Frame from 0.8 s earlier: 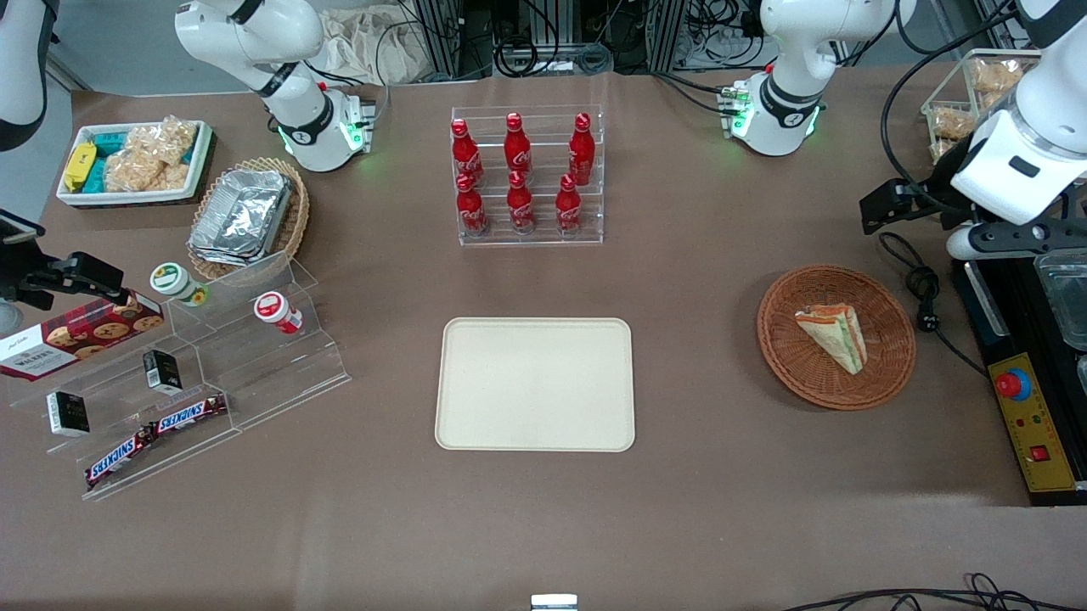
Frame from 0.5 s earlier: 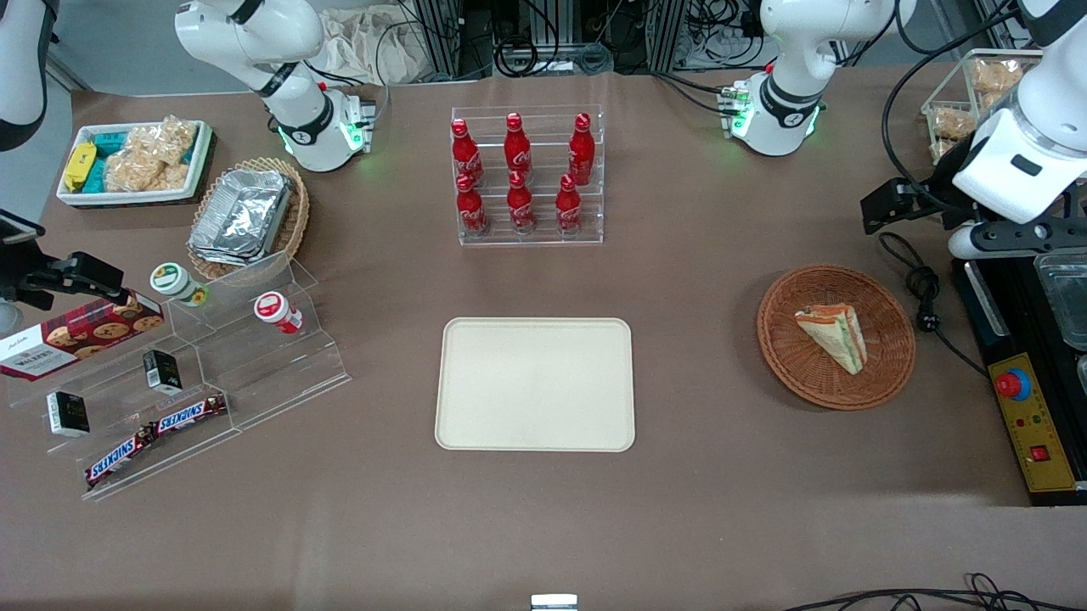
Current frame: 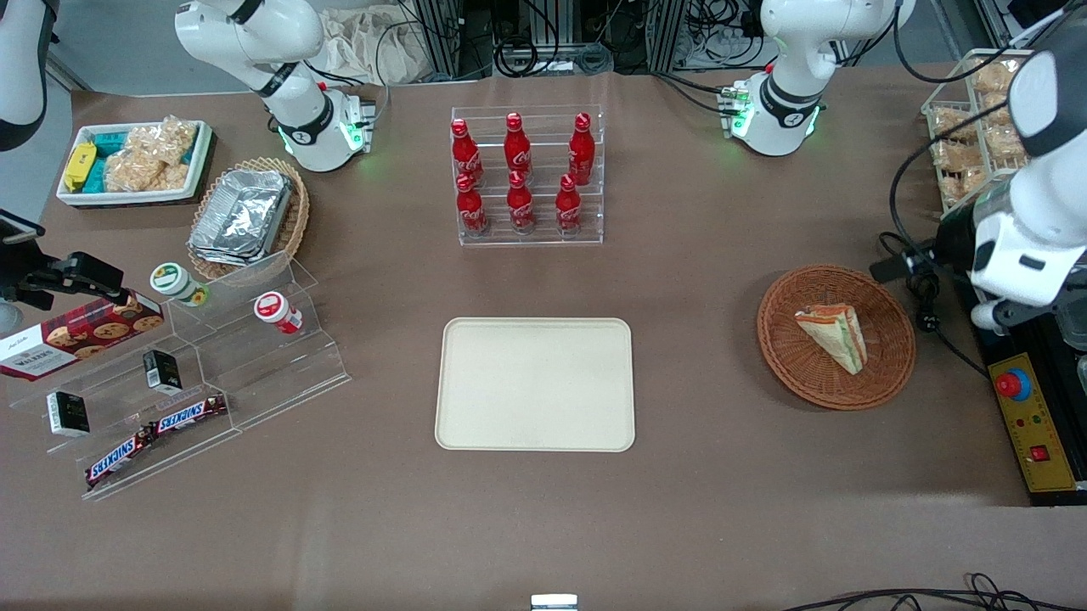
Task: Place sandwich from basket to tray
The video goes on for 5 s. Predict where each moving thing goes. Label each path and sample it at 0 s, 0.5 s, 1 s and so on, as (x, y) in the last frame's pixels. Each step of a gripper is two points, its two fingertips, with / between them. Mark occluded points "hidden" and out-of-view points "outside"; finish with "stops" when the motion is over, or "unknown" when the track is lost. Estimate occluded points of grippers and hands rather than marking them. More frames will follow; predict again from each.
wrapped triangular sandwich: (834, 334) (834, 334) (837, 336) (842, 339) (842, 339) (731, 347) (637, 358) (612, 374) stops
right gripper: (980, 324)/(1039, 322) (902, 347)/(927, 331) (871, 356)/(884, 337) (862, 357)/(876, 341) (858, 355)/(871, 339) (732, 355)/(752, 346) (626, 361)/(652, 358) (600, 382)/(629, 381) (615, 379)/(661, 374) (728, 368)/(794, 352) (876, 311)/(951, 299)

